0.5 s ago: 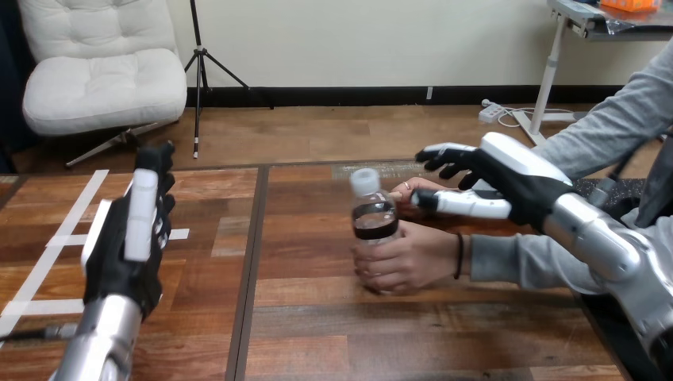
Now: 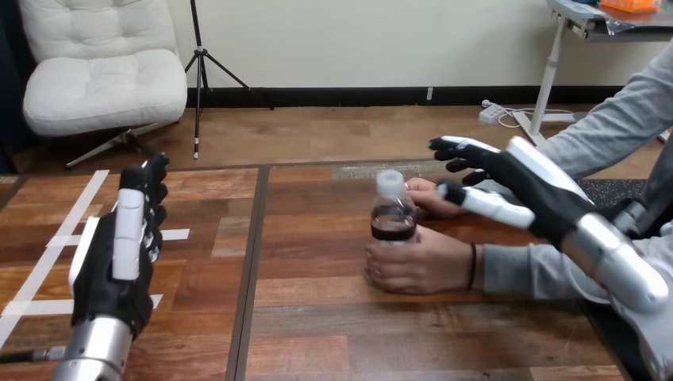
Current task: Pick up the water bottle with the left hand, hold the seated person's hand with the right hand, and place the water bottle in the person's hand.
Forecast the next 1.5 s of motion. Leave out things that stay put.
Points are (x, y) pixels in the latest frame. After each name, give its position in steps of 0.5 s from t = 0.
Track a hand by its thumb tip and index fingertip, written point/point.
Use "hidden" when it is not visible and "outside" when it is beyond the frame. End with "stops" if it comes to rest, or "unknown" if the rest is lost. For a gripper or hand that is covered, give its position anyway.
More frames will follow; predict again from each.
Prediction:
left robot hand: (133, 170)/(162, 157) (126, 174)/(160, 161) (119, 170)/(160, 156) (113, 166)/(161, 150)
right robot hand: (442, 190)/(432, 143) (478, 174)/(442, 133) (493, 167)/(441, 143) (507, 161)/(440, 153)
human hand on the right: (406, 194)/(405, 187) (406, 194)/(388, 197) stops

